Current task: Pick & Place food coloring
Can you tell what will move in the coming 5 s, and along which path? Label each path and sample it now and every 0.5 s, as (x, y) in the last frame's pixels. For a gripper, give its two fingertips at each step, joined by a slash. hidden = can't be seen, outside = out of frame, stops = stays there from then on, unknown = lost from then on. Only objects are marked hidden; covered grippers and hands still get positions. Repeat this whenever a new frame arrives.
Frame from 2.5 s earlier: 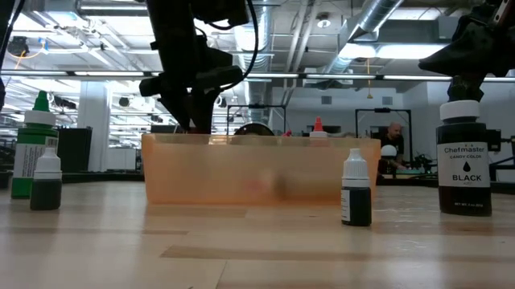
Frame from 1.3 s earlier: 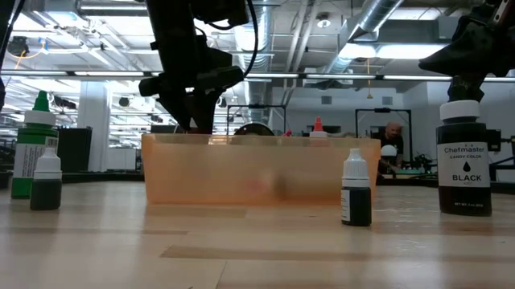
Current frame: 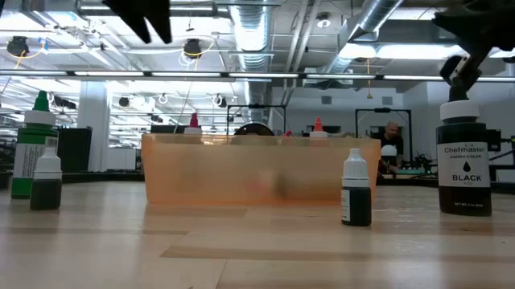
robot's left gripper: (143, 43)/(161, 44) (124, 80)/(144, 73) (103, 113)/(122, 105) (98, 117)/(117, 110) stops
robot's right gripper: (434, 19)/(434, 19) (397, 4)/(397, 4) (325, 23)/(325, 23) (299, 64)/(299, 64) (295, 113)/(295, 113) (270, 125)/(266, 128) (265, 142)/(260, 144) (264, 139)/(254, 145) (278, 176)/(265, 179) (268, 181)/(257, 183) (259, 179)/(251, 181)

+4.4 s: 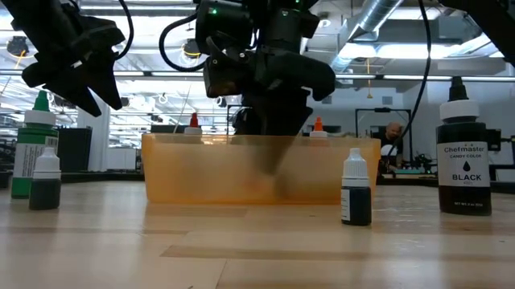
translucent orange bin: (261, 169) (261, 169) (261, 169) (261, 169) (264, 170) (267, 170) (269, 170) stops
pink-capped food coloring bottle: (278, 186) (278, 186) (278, 186) (278, 186) (288, 187) (302, 188) (306, 188) (307, 188) (310, 188) (310, 186) (304, 179)
robot's right gripper: (266, 176)/(255, 179) (260, 179)/(252, 181) (255, 179)/(247, 180) (256, 183)/(248, 184) (257, 207)/(250, 206) (255, 199)/(250, 199) (275, 190)/(267, 191) (267, 190)/(262, 190) (268, 193)/(265, 193) (269, 193)/(269, 193) (250, 173)/(250, 173)

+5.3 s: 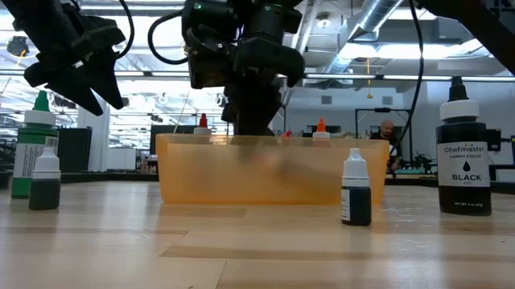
pink-capped food coloring bottle: (298, 171) (286, 164) (254, 137) (237, 131) (235, 135) (241, 137) (250, 141) (260, 144) (259, 152) stops
robot's right gripper: (240, 161)/(239, 161) (235, 153)/(235, 154) (216, 89)/(216, 90) (210, 94)/(210, 94) (213, 99)/(213, 99) (227, 90)/(227, 91) (247, 73)/(247, 73) (244, 99)/(244, 99) (248, 95)/(248, 95) (255, 81)/(255, 81) (332, 78)/(332, 78)

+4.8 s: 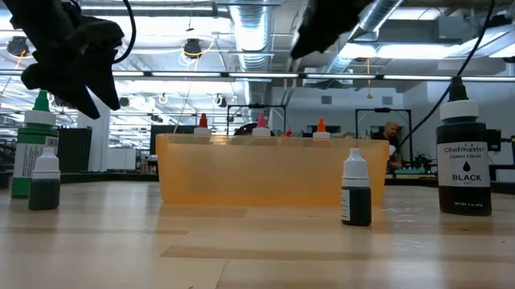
large black food coloring bottle: (463, 150) (463, 150) (463, 150) (463, 150) (463, 150) (463, 150) (462, 150) (458, 150) (455, 136) (443, 83) (398, 99)
robot's left gripper: (100, 118)/(117, 110) (113, 112)/(128, 101) stops
robot's right gripper: (294, 57)/(294, 57) (356, 64)/(356, 64) (474, 27)/(474, 27) outside outside (477, 102)/(472, 121) (441, 121)/(440, 131) (437, 127)/(437, 134) (435, 125)/(436, 131) (409, 16)/(408, 30) (314, 13)/(320, 22)

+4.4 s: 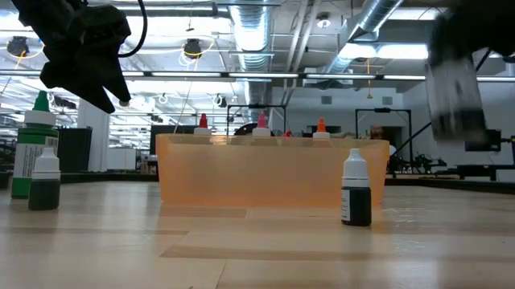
large black food coloring bottle: (452, 79) (407, 96) (361, 112) (315, 128) (322, 138) (329, 148) (335, 153) (342, 155) stops
robot's left gripper: (114, 112)/(128, 101) (114, 112)/(127, 102) (112, 113)/(124, 103) (110, 114)/(121, 104) (110, 114)/(120, 104) (111, 114)/(121, 104) (110, 114)/(120, 103) (110, 114)/(120, 104) (110, 114)/(120, 103) (109, 115)/(118, 104) (136, 77)/(145, 63)
robot's right gripper: (424, 48)/(423, 60) outside/(330, 7) (298, 64)/(306, 67) (301, 115)/(312, 116) (315, 129)/(326, 128) (317, 139)/(329, 137) (319, 145)/(336, 143) (330, 153)/(351, 149) (337, 83)/(356, 89) (395, 2)/(407, 18) (420, 18)/(431, 32)

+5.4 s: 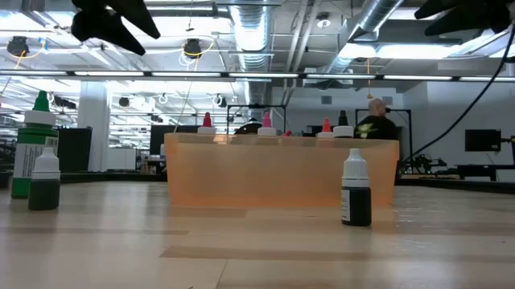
robot's left gripper: (145, 53)/(158, 38) (134, 42)/(148, 24) (137, 36)/(150, 15) (134, 28)/(145, 3) (136, 17)/outside (35, 63)/(66, 37) (20, 73)/(49, 54) (23, 76)/(52, 59) (21, 101)/(52, 94) (28, 117)/(57, 116) (26, 128)/(55, 130)
robot's right gripper: (417, 19)/(425, 33) (421, 15)/(423, 33) (382, 41)/(383, 60) (389, 36)/(388, 55) (410, 31)/(405, 53) (411, 41)/(406, 63) (411, 41)/(406, 63) (411, 41)/(406, 63) (411, 50)/(407, 70) stops

